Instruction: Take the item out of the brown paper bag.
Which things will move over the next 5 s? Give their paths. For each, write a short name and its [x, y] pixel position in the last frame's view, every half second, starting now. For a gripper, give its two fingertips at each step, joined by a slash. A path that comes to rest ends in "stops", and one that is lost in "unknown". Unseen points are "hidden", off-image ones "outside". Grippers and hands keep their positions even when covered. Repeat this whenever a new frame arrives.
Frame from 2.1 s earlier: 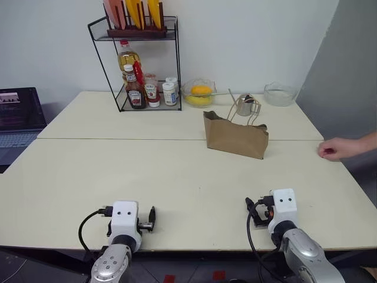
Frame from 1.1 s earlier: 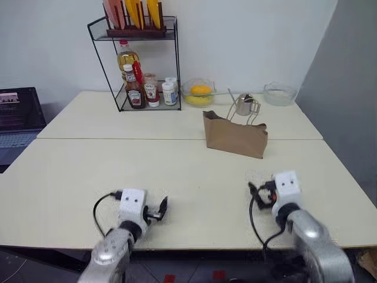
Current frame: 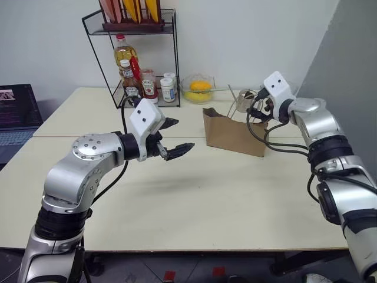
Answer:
brown paper bag: [236, 134] [233, 132] [232, 121] [214, 126] [190, 135] [195, 141] [198, 141] [201, 147] [205, 155] [204, 165] [204, 166]
left gripper: [179, 121]/[195, 144] [178, 120]/[194, 143] [160, 134]/[177, 156] [140, 138]/[160, 158] [121, 141]/[145, 160] [125, 138]/[148, 157] [134, 123]/[154, 141] [155, 131]/[167, 145] [180, 161]/[183, 170] [184, 183]/[186, 195] [190, 183]/[187, 210]
right gripper: [247, 111]/[262, 97] [244, 97]/[247, 95] [236, 75]/[239, 73] [210, 75]/[213, 73] [187, 84]/[191, 83] [202, 111]/[211, 106] [213, 120]/[232, 104] [231, 148]/[242, 137] [237, 164]/[241, 160] [243, 174]/[244, 171] [242, 184]/[244, 181]

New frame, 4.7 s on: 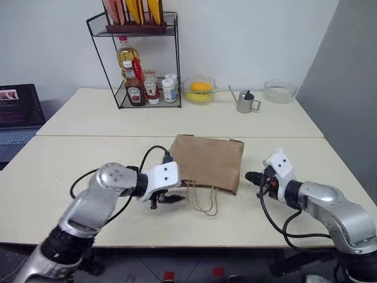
left gripper: [181, 182]/[186, 198] [195, 184]/[187, 218] [203, 198]/[196, 210] [204, 194]/[202, 200] [204, 192]/[205, 195] [204, 191]/[205, 194] [204, 191]/[205, 194] [204, 190]/[205, 193] [202, 187]/[203, 190] [200, 176]/[200, 184] [194, 188]/[189, 204]
right gripper: [245, 176]/[247, 174] [240, 189]/[242, 186] [236, 200]/[238, 198] [224, 207]/[225, 203] [221, 212]/[224, 202] [219, 213]/[225, 196] [215, 206]/[220, 196] [218, 204]/[219, 201] [219, 207]/[220, 204] [223, 207]/[224, 204] [225, 209]/[226, 206]

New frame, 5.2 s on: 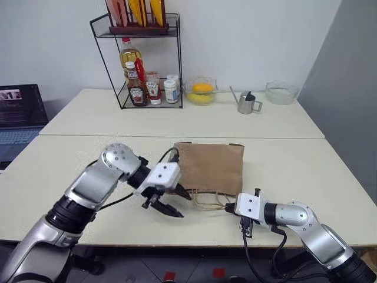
brown paper bag: [205, 170] [205, 170] [205, 170] [205, 170] [206, 168] [208, 165] [209, 164] [210, 164] [210, 163] stops
left gripper: [191, 199]/[184, 216] [204, 203]/[196, 220] [207, 208]/[199, 226] [212, 201]/[208, 208] [214, 171]/[213, 174] [213, 139]/[212, 142] [213, 124]/[213, 126] [215, 122]/[215, 125] [218, 121]/[218, 123] [219, 118]/[218, 121] [220, 116]/[219, 119]
right gripper: [225, 209]/[226, 206] [224, 209]/[226, 206] [224, 209]/[226, 206] [224, 209]/[226, 206] [224, 209]/[225, 206] [224, 209]/[224, 206] [224, 206]/[225, 199] [223, 199]/[228, 182] [222, 192]/[232, 164] [207, 179]/[219, 158] [197, 166]/[210, 152]

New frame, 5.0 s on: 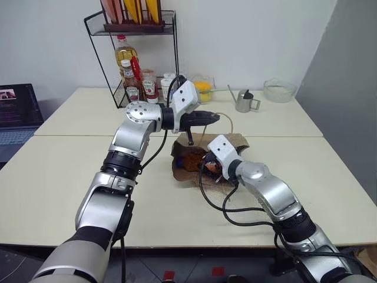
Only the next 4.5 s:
brown paper bag: [210, 160] [209, 162] [209, 163] [209, 164] [208, 162] [212, 164] [222, 170] [226, 172] stops
orange soda bottle with blue cap: [207, 163] [207, 164] [207, 165] [207, 165] [206, 164] [222, 147] [259, 135] [286, 165] [287, 169] [288, 171]
left gripper: [220, 116]/[219, 119] [219, 116]/[219, 118] [219, 116]/[219, 118] [219, 116]/[219, 118] [217, 115]/[216, 117] [213, 115]/[213, 118] [212, 117]/[212, 119] [213, 117]/[213, 119] [189, 121]/[195, 130] [158, 126]/[174, 144]
right gripper: [197, 166]/[210, 152] [201, 172]/[210, 155] [203, 175]/[206, 157] [203, 175]/[204, 157] [207, 175]/[209, 156] [224, 160]/[233, 135] [254, 149]/[270, 121] [281, 173]/[295, 155] [280, 175]/[297, 156] [277, 175]/[300, 155]

